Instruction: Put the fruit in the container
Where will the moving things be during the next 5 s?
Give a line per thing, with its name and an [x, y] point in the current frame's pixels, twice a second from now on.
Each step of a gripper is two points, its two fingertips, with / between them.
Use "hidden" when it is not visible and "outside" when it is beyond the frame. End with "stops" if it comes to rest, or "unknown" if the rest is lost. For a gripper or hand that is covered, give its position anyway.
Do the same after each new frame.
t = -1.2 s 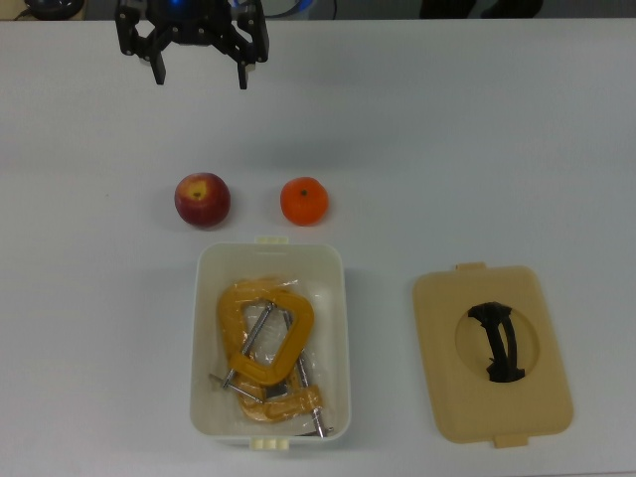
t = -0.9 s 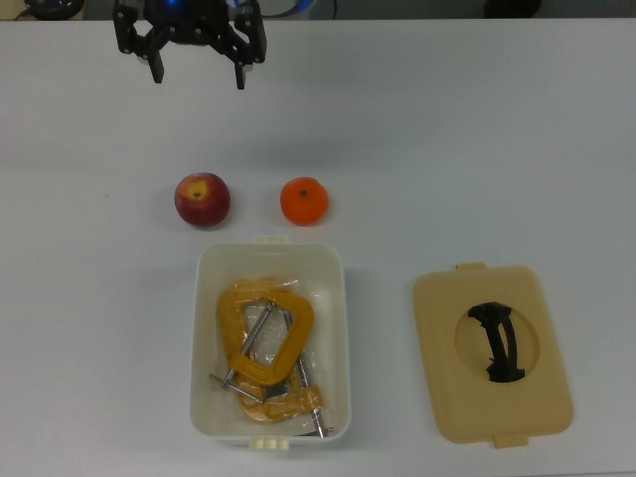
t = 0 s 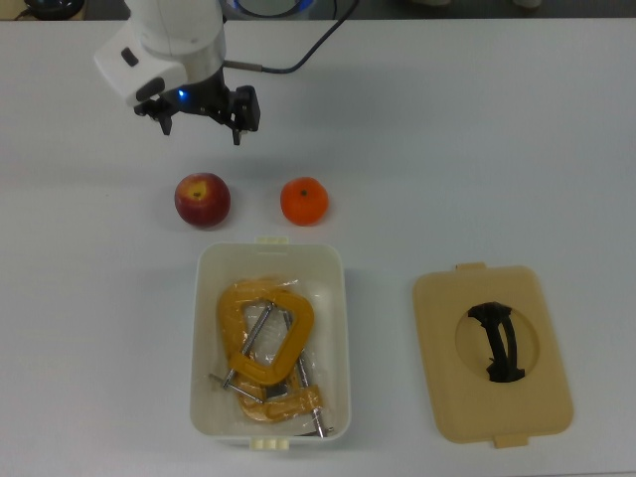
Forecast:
red apple: [203, 200] [203, 200] [196, 200] [190, 210] [184, 225] [246, 294] [247, 306] [240, 303] stops
orange mandarin: [304, 201] [304, 201] [304, 201] [304, 201] [304, 201] [304, 201] [304, 201] [304, 201] [301, 202] [296, 207] [284, 209]
gripper: [171, 130]/[235, 139] [164, 167]/[223, 179] [169, 192]/[225, 204] [156, 188]/[211, 202] [152, 210]/[217, 231] [218, 286]/[283, 299] [207, 229]/[273, 252] [250, 163]/[312, 160] [277, 189]/[331, 181] [270, 198]/[314, 193] [263, 205]/[308, 202]

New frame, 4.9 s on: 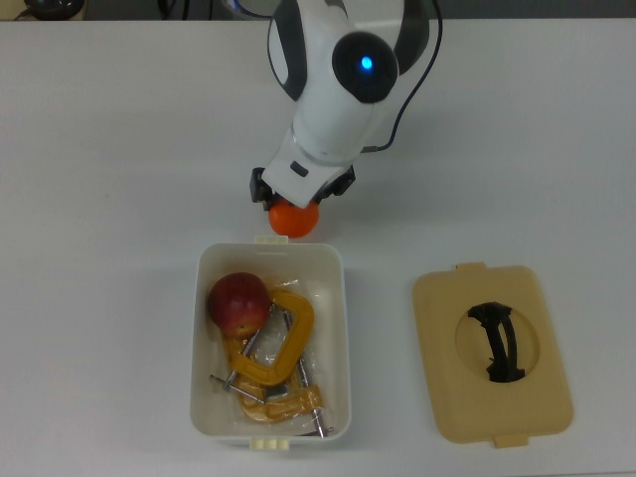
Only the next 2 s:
orange mandarin: [293, 213] [252, 195] [273, 302] [303, 367] [301, 367]
gripper: [270, 207]/[313, 203] [224, 186]/[280, 189] [241, 284]/[300, 294] [218, 228]/[287, 249] [219, 97]/[289, 113]

